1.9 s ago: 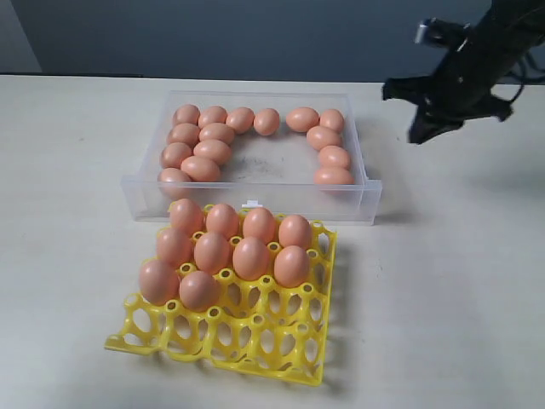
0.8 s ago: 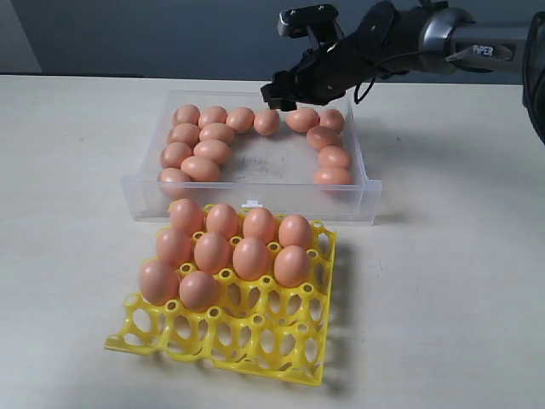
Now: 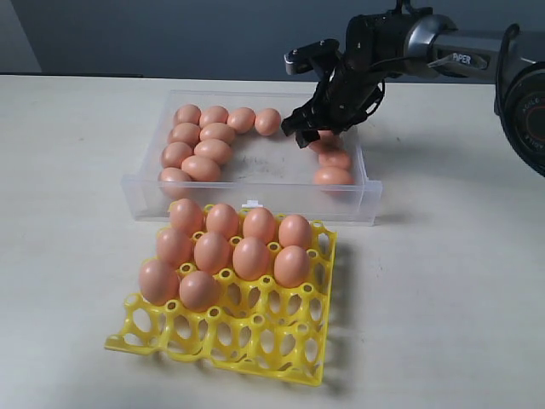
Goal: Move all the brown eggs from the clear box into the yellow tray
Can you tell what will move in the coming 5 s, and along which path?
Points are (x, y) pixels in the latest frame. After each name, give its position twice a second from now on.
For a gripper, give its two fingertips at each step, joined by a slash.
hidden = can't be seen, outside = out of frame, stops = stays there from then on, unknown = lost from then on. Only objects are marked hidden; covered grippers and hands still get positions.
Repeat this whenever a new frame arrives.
brown egg: (324, 139) (321, 141) (264, 78) (271, 98) (269, 174) (232, 255) (226, 277) (226, 282) hidden hidden (240, 297)
robot's right gripper: (302, 144)/(335, 131) (304, 146)/(330, 137) (245, 76)/(273, 71) (261, 115)/(302, 103) (245, 179)/(290, 173) (210, 259)/(249, 248) (204, 283)/(242, 271) (198, 290)/(246, 275) (208, 248)/(258, 238) (214, 163)/(264, 159) (224, 83)/(264, 82)

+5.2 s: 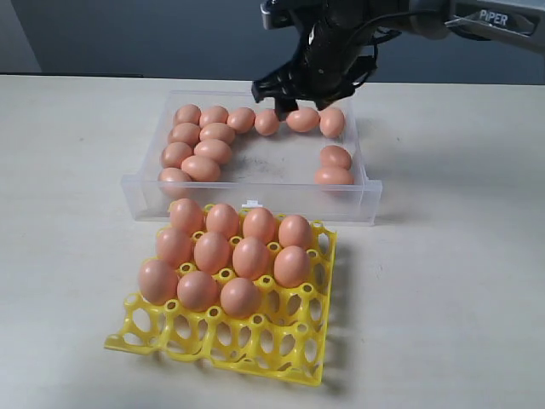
brown egg: (267, 122) (267, 122) (267, 123) (265, 123) (255, 129) (248, 135) (247, 143) (247, 152) (238, 118) (254, 109) (302, 181)
brown egg: (302, 119) (302, 119) (301, 120) (296, 120) (286, 121) (270, 124) hidden hidden (261, 122) hidden (267, 122)
robot's right gripper: (276, 117)/(314, 107) (287, 113)/(323, 102) (280, 113)/(313, 105) (277, 127)/(311, 124) (276, 124)/(299, 123) (255, 119)/(288, 124) (236, 122)/(270, 127) (223, 154)/(257, 153) (229, 146)/(257, 143) (186, 74)/(229, 67) (276, 226)/(316, 205)

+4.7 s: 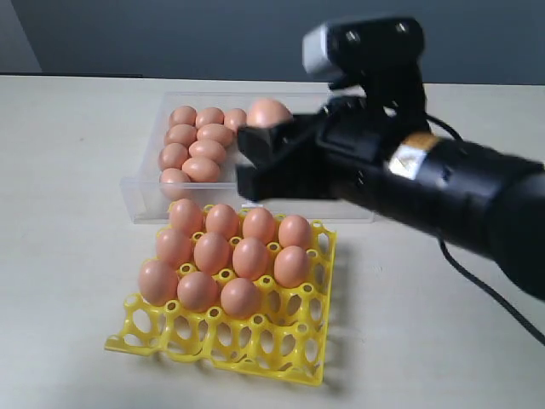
brown egg: (269, 119) (324, 222) (294, 254) (277, 273) (276, 285) hidden (279, 308) stops
brown egg: hidden (267, 122) (265, 122) (263, 123) (262, 123) (262, 123) (262, 123) (262, 123) (262, 123) (270, 123) (282, 123)
brown egg: (201, 170) (201, 170) (201, 170) (201, 170) (201, 170) (201, 170) (201, 170) (201, 170) (201, 170) (204, 174) (209, 181)
robot's right gripper: (236, 129)/(280, 117) (287, 234)/(328, 210) (272, 271)/(309, 254) (243, 283)/(279, 267) (255, 299)/(291, 286) (240, 293)/(286, 277) (285, 226)/(286, 226) (228, 87)/(257, 85) (197, 139)/(232, 129) (191, 146)/(224, 132) (189, 165)/(221, 149)

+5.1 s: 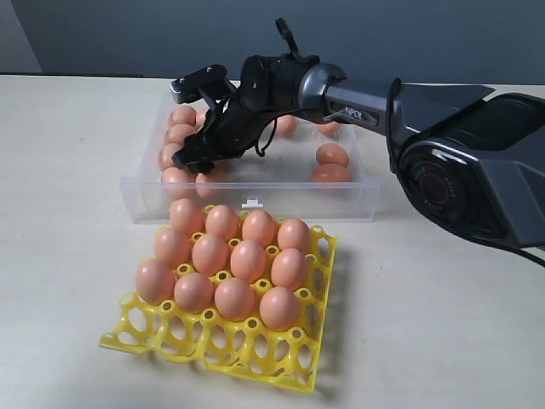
brown egg: (284, 123) (293, 120) (296, 118) (296, 118) hidden (296, 118) stops
brown egg: (210, 182) (222, 183) (243, 179) (275, 170) hidden (307, 133) stops
robot's right gripper: (189, 166)/(221, 150) (192, 162)/(218, 149) (169, 118)/(199, 108) (159, 170)/(180, 140) (160, 258)/(164, 214) (161, 297)/(164, 249) (168, 330)/(168, 281) (166, 350)/(166, 300) stops

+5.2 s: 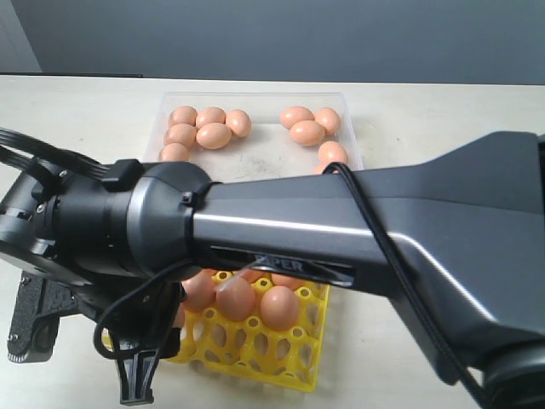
brown egg: (165, 315) (153, 304) (151, 310) (147, 315) (140, 325) stops
robot's right gripper: (166, 347)/(168, 297) (152, 332)/(156, 282) (148, 341)/(153, 290) (148, 341)/(154, 289) (163, 302)/(166, 236) (155, 82)/(202, 73) (175, 139)/(211, 133) (166, 152)/(204, 152) (169, 180)/(205, 180) (168, 172)/(201, 173) (123, 114)/(161, 110)

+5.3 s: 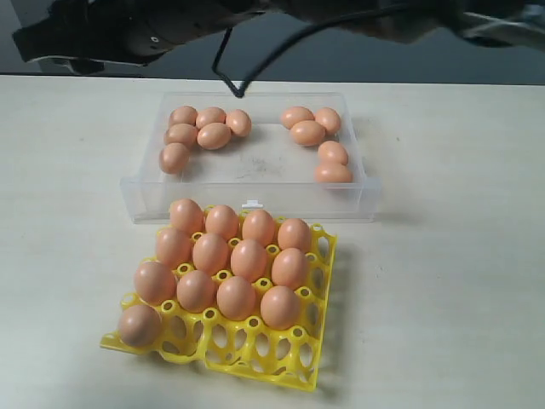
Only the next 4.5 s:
brown egg: hidden (196, 199) (179, 264) (176, 304) hidden (177, 334) stops
robot's right gripper: (50, 44)/(103, 32) (160, 183)/(208, 161) (136, 311)/(181, 276) (148, 332)/(191, 298) (146, 333)/(194, 296) (143, 270)/(202, 239) (168, 164)/(218, 148) (201, 93)/(243, 89) (195, 113)/(229, 102) (232, 120)/(265, 111)

